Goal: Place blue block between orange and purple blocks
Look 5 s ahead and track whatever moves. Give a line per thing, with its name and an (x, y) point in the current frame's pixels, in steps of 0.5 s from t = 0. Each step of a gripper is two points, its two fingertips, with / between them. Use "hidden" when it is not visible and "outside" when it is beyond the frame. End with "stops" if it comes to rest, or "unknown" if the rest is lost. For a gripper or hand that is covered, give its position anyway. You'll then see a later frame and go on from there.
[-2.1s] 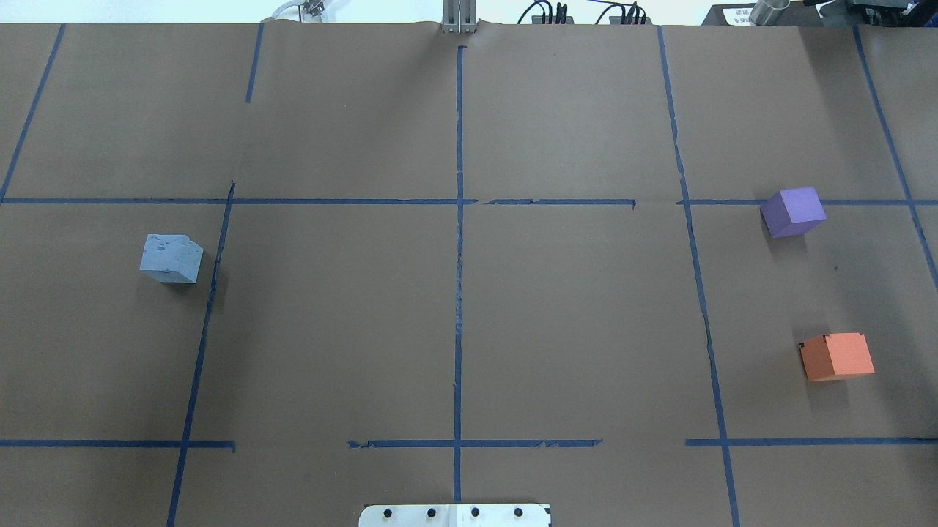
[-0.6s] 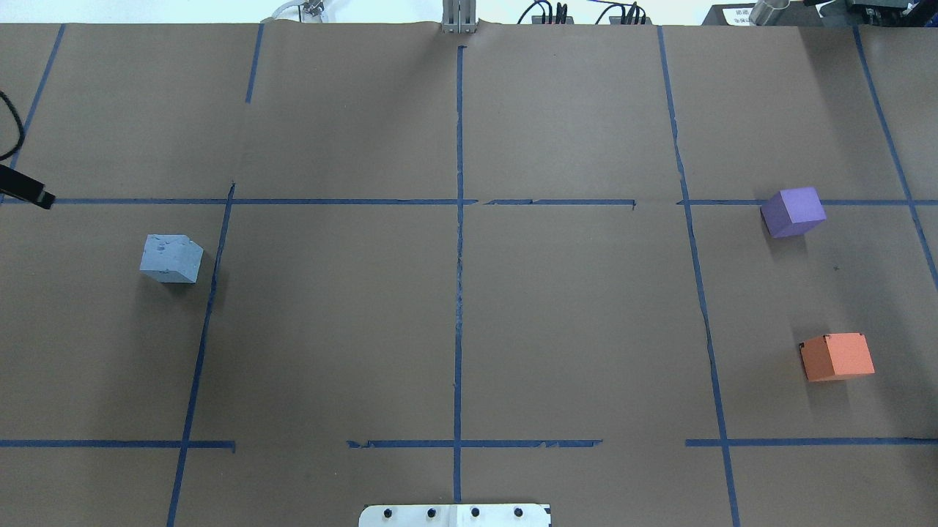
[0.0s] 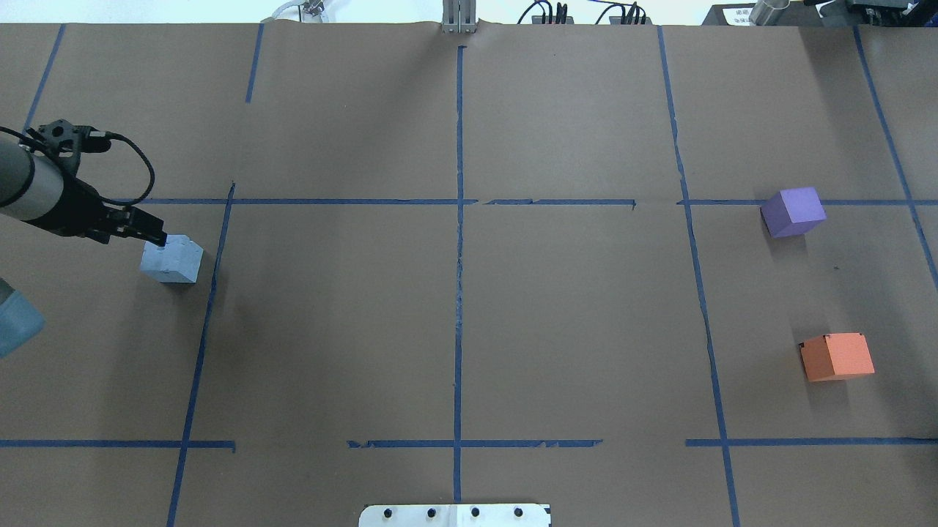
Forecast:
light blue block: (171, 258) (171, 260) (171, 262) (171, 265) (224, 266) (302, 270) (411, 285) (452, 293) stops
robot's left gripper: (109, 235)/(161, 238) (149, 249)/(200, 250) (145, 254)/(197, 256) (144, 258)/(195, 259) (166, 257)/(201, 257) (288, 263)/(324, 264) (411, 282)/(445, 282) (439, 287)/(475, 288) (406, 253)/(463, 253) (244, 194)/(305, 204) outside/(27, 172)

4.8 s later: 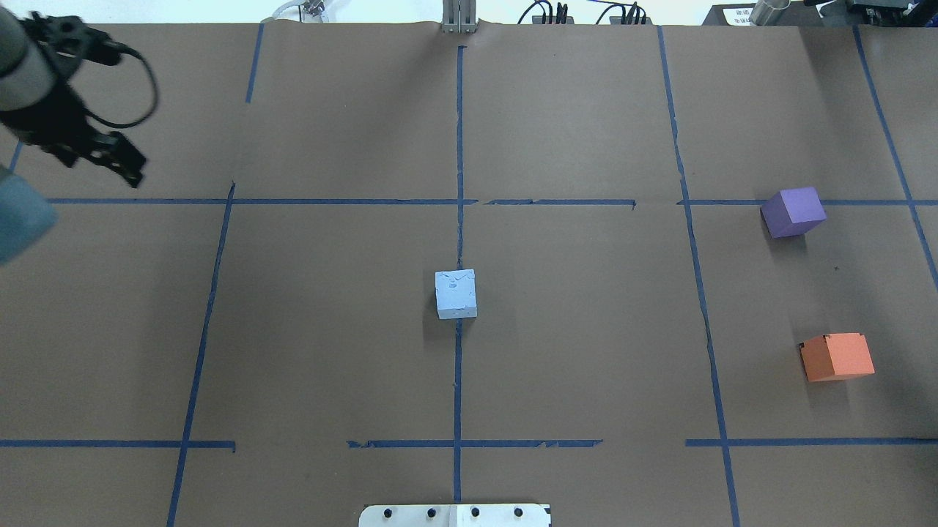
light blue block: (456, 293) (456, 293) (456, 293) (456, 293) (456, 293) (456, 293) (456, 292) (467, 278) (510, 252) (655, 236) (777, 261)
robot's left gripper: (78, 162)/(139, 181) outside outside outside outside stops
robot's right gripper: outside (826, 196)/(883, 190) (622, 228)/(682, 224) (485, 251)/(545, 251) (432, 272)/(490, 272) (431, 291)/(487, 287) (431, 294)/(486, 289) (440, 298)/(479, 293) (489, 251)/(524, 250) (640, 233)/(676, 230) (756, 266)/(790, 262)

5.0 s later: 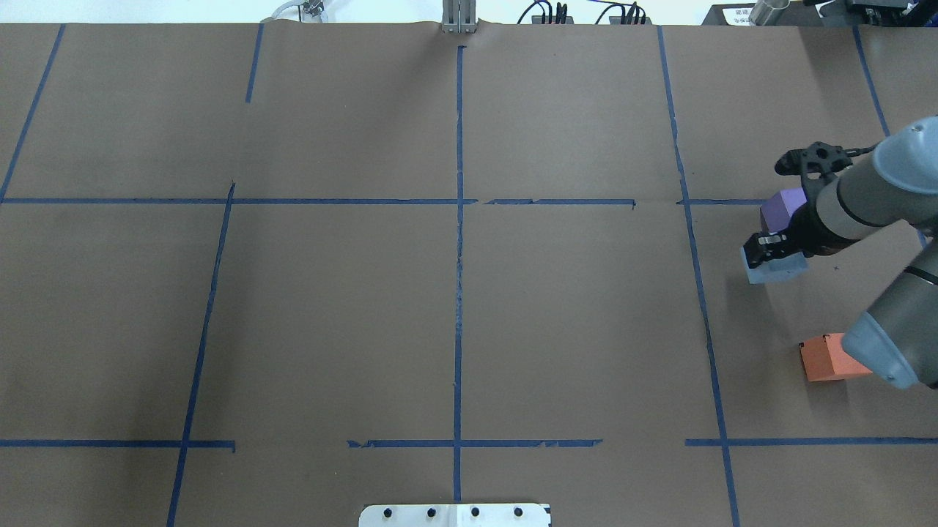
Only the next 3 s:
light blue block: (774, 259) (805, 280) (827, 294) stops
robot's right gripper: (747, 262)/(781, 258) (803, 293)/(837, 290) (800, 290)/(850, 286) (864, 255)/(919, 250) outside outside outside

